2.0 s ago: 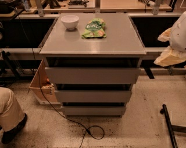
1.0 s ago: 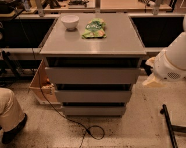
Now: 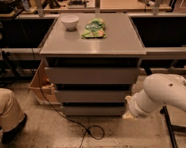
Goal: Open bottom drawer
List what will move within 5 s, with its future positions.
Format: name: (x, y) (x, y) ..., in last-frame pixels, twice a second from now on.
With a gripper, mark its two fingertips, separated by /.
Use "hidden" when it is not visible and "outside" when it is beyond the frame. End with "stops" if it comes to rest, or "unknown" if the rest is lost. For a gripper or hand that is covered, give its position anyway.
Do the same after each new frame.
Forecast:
robot gripper with beige fingers: (126, 98)/(123, 117) (125, 99)/(122, 118) (119, 106)/(116, 124) (113, 113)/(110, 129) (110, 116)/(107, 131) (108, 119)/(105, 133) (106, 120)/(103, 134) (105, 117)/(102, 129) (105, 112)/(101, 123) (105, 106)/(100, 116) (104, 103)/(99, 113)

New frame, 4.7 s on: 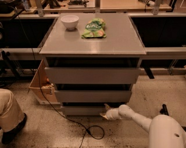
grey drawer: (93, 110) (93, 110) (93, 110) (93, 110) (93, 112) (93, 114) (93, 115) (93, 119) (94, 122) (94, 125) (94, 126)
robot gripper with beige fingers: (105, 104)/(100, 114) (103, 103)/(98, 113) (101, 104)/(96, 114) (101, 105)/(97, 114) (100, 109)/(97, 115) (98, 113)/(97, 122) (98, 116)/(97, 138) (95, 125)/(98, 144) (95, 132)/(96, 143) (94, 137)/(95, 144) (94, 140)/(95, 146)

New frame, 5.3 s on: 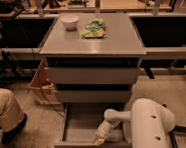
robot gripper with beige fingers: (93, 141)/(95, 145) (94, 141)/(95, 144) (95, 141)/(96, 143) (96, 135)/(97, 137) (97, 131)/(97, 133) (97, 132)/(98, 134) (98, 136)/(98, 138) (99, 138)/(99, 140) (100, 140)/(100, 143) (101, 143)/(101, 145) (101, 145)/(102, 147)

